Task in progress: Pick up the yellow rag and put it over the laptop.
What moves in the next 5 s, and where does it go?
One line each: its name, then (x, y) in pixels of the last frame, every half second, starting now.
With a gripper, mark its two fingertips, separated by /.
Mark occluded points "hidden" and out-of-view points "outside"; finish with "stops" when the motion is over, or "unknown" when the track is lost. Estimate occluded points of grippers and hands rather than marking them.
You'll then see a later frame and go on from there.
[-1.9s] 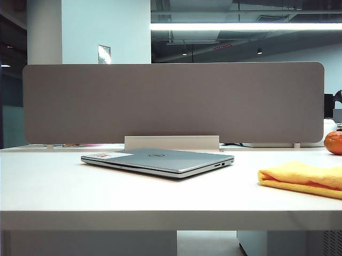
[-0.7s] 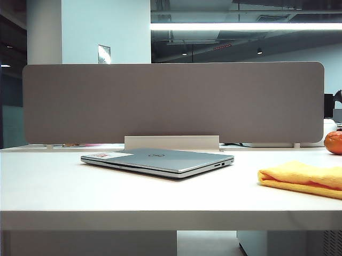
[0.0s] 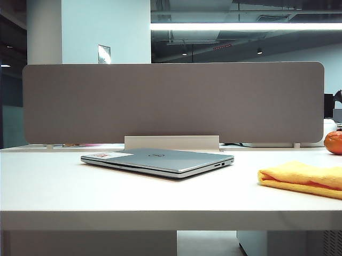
yellow rag: (306, 180) (306, 180) (306, 180) (306, 180) (306, 180) (306, 180) (306, 180) (307, 180) (303, 177) (273, 160) (217, 124)
robot's right gripper: outside outside outside outside (325, 86)/(330, 87) (286, 119)/(310, 125) (284, 168)/(317, 168) (295, 196)/(328, 190) (317, 193)/(317, 193) (268, 154)/(269, 154) (221, 104)/(221, 104)

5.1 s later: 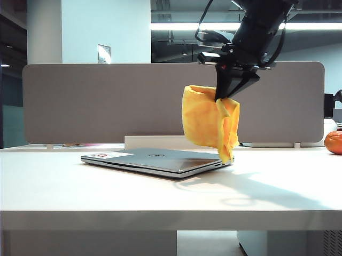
yellow rag: (211, 119) (184, 127) (175, 148) (172, 141) (178, 143) (177, 147) (175, 151) stops
robot's right gripper: (219, 103)/(220, 103) (190, 113)/(191, 113) (162, 138)/(174, 140) (140, 104)/(165, 116) (159, 114)/(188, 120) (142, 95)/(168, 104) (148, 61)/(149, 61) (186, 50)/(186, 50) (248, 49)/(248, 49) (289, 59)/(290, 59) (320, 58)/(321, 58)

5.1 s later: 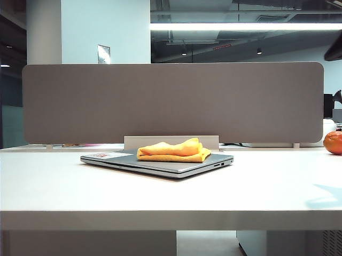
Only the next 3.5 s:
robot's right gripper: (330, 59)/(330, 59) outside outside outside outside outside outside outside

